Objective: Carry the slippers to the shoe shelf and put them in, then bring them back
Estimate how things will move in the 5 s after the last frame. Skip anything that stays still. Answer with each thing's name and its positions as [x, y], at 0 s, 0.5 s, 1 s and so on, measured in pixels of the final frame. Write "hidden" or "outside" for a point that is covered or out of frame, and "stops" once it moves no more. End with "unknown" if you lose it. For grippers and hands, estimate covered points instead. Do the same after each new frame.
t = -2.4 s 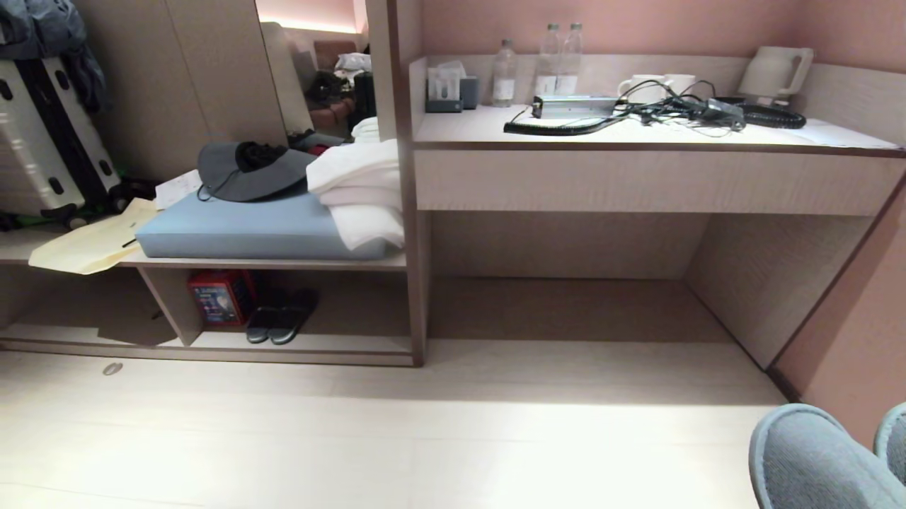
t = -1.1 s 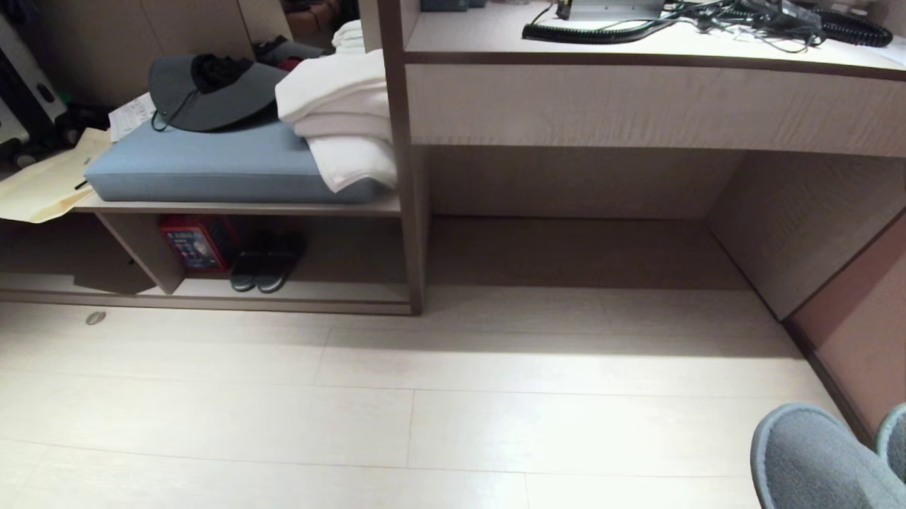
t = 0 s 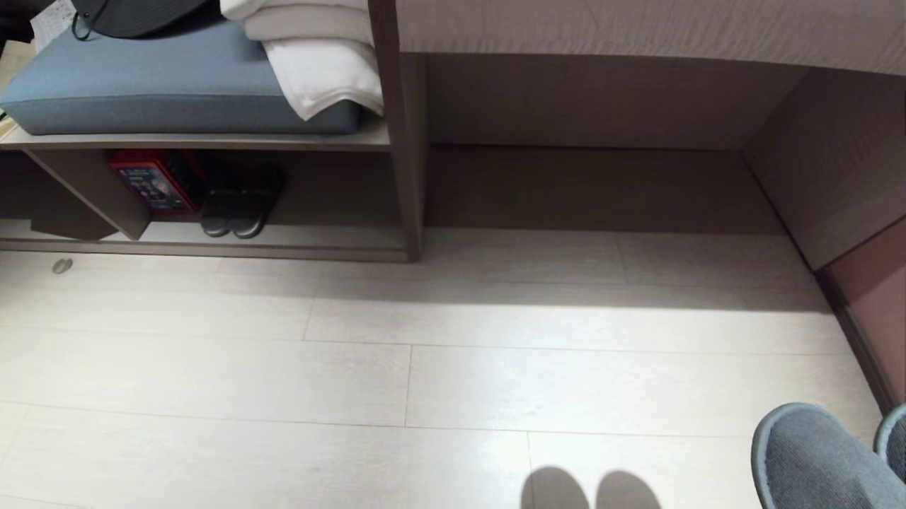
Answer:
grey fabric slipper: [821, 469] [821, 469] [821, 469] [821, 469] [821, 469] [834, 462] [848, 454] [857, 437] [773, 287] [695, 199] [648, 241]
grey fabric slipper: [895, 444] [895, 444] [895, 444] [895, 444] [895, 444] hidden hidden hidden hidden [771, 201] [715, 243]
robot's right gripper: outside outside outside outside outside outside outside outside [871, 266] [733, 166] [687, 230]

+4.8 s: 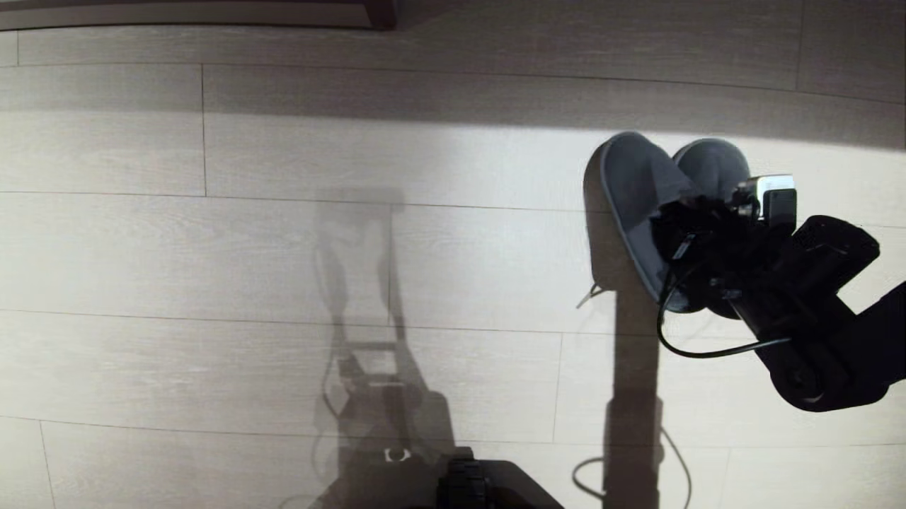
grey fabric slipper: [653, 222] [640, 268] [626, 276] [622, 296] [624, 298] [624, 298] [624, 298] [624, 298] [625, 290] [628, 270] [634, 259]
grey fabric slipper: [719, 226] [708, 265] [697, 267] [696, 267] [695, 266] [694, 266] [694, 266] [694, 266] [695, 266] [699, 266] [703, 264]
robot's right gripper: [696, 209] [685, 259] [683, 273] [690, 293] [693, 308] [692, 330] [689, 345] [643, 338] [625, 312] [636, 287] [643, 276]

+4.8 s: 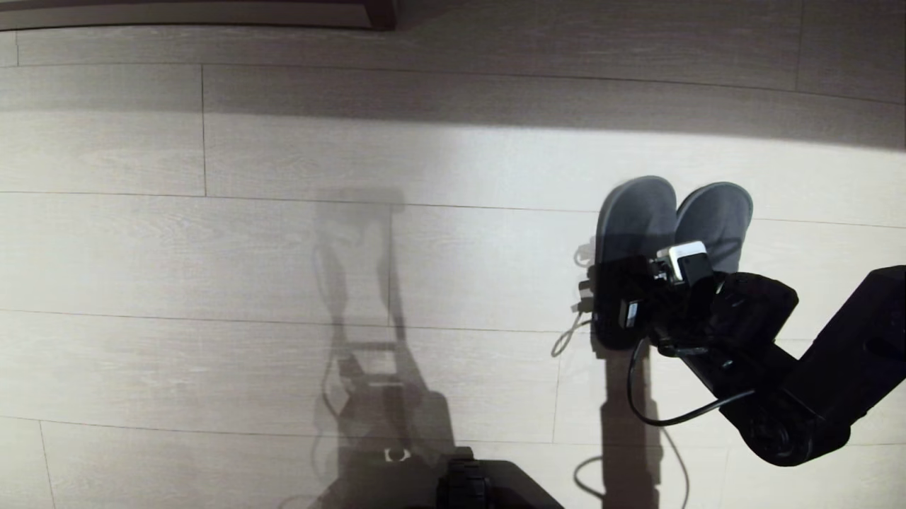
grey fabric slipper: [633, 260] [635, 258] [638, 255] [638, 255] [638, 255] [638, 255] [638, 255] [631, 262] [622, 271] [607, 290] [593, 309]
grey fabric slipper: [702, 264] [704, 264] [706, 263] [706, 263] [706, 263] [706, 263] [706, 263] [696, 270] [684, 278] [664, 296] [646, 314]
robot's right gripper: [640, 279] [651, 277] [658, 295] [697, 302] [829, 309] outside outside outside outside outside outside

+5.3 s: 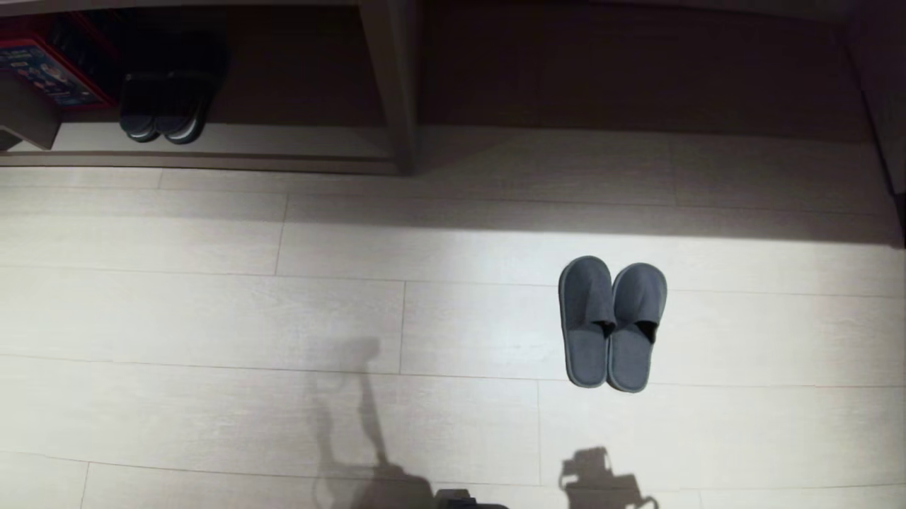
grey fabric slipper: [586, 321] [578, 340] [571, 358] [565, 376] [561, 396] [558, 416] [557, 437] [555, 459] [566, 466] [581, 469] [605, 470]
grey fabric slipper: [636, 327] [624, 344] [616, 362] [608, 380] [603, 400] [599, 420] [596, 442] [595, 464] [607, 470] [622, 473] [646, 473]

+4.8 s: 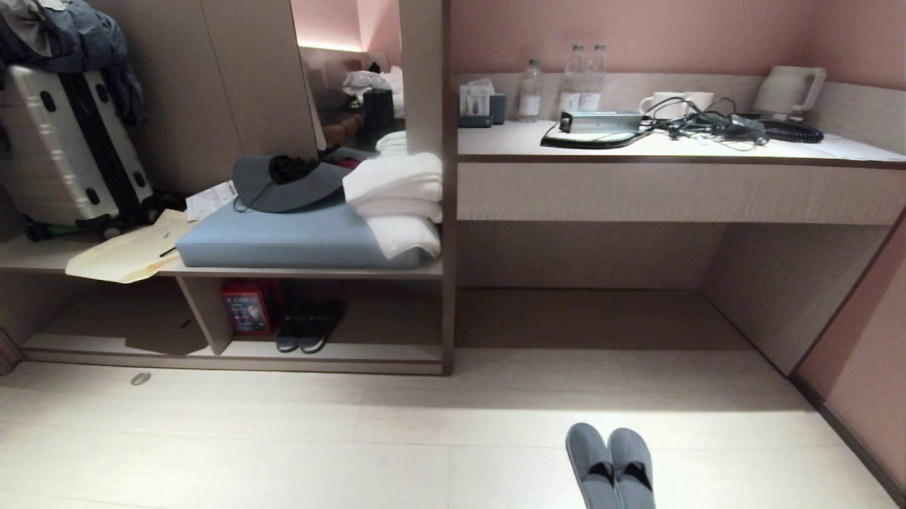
grey fabric slipper: [592, 471] [625, 469] [660, 468] [693, 464] [725, 463] [756, 460] [774, 459] [773, 448] [760, 431] [739, 404] [721, 380]
grey fabric slipper: [633, 474] [666, 472] [699, 469] [731, 467] [762, 464] [791, 461] [809, 459] [807, 449] [794, 433] [771, 406] [750, 382]

